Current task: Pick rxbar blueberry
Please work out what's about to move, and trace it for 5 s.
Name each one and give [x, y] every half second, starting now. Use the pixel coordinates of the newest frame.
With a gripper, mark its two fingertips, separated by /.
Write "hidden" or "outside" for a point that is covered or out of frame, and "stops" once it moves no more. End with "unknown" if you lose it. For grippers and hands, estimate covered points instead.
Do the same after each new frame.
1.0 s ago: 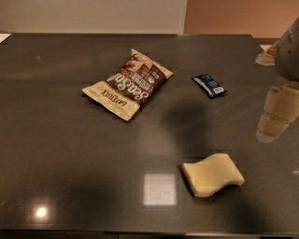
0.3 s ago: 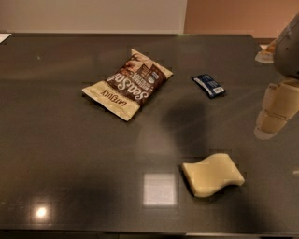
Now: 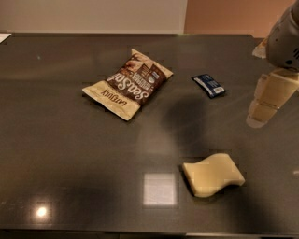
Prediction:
robot gripper: [254, 124]/[255, 54] [243, 109]/[254, 51] [231, 99]/[254, 52] [220, 94]/[249, 57] [210, 90]/[244, 63] [204, 89]/[240, 65] [201, 89]/[237, 67] [202, 90]/[228, 74] [203, 90]/[218, 81] [206, 88]/[214, 82] [206, 86]/[213, 81]

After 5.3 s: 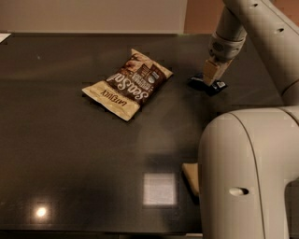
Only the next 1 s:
blue RXBAR snack bar: [208, 83] [206, 77] [205, 70]
robot gripper: [207, 84]/[213, 80] [205, 79]/[211, 75] [205, 73]/[211, 69]

